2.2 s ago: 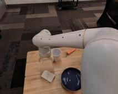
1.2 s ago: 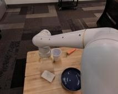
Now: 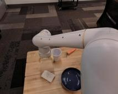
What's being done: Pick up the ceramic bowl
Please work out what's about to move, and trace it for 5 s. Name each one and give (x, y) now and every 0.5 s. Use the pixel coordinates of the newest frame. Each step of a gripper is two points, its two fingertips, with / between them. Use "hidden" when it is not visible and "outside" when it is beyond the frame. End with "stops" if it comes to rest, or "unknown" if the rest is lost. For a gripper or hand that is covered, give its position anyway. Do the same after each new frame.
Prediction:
white sponge: (48, 76) (48, 76) (48, 76) (48, 76) (48, 76) (48, 76) (48, 76) (48, 76) (48, 76) (48, 76) (46, 76)
robot's right gripper: (42, 61)/(53, 60) (42, 61)/(53, 60) (42, 61)/(53, 60) (42, 61)/(53, 60) (42, 61)/(53, 60) (47, 63)/(59, 63) (52, 67)/(64, 69) (57, 73)/(68, 76) (59, 74)/(70, 77) (59, 74)/(70, 77) (54, 78)/(67, 81)

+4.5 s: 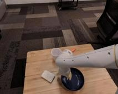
white sponge: (48, 76) (46, 76) (45, 76) stops
robot's right gripper: (59, 74)/(70, 77) (54, 78)/(67, 81) (53, 79)/(66, 83) (53, 79)/(66, 83) (57, 75)/(70, 80) (59, 74)/(72, 79) (60, 73)/(73, 78) stops

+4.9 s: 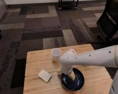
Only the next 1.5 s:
dark blue ceramic bowl: (73, 79) (73, 79) (74, 79) (78, 79)
robot's right gripper: (60, 73)/(73, 78) (61, 74)/(72, 78) (66, 74)/(68, 75) (68, 73)/(69, 73)

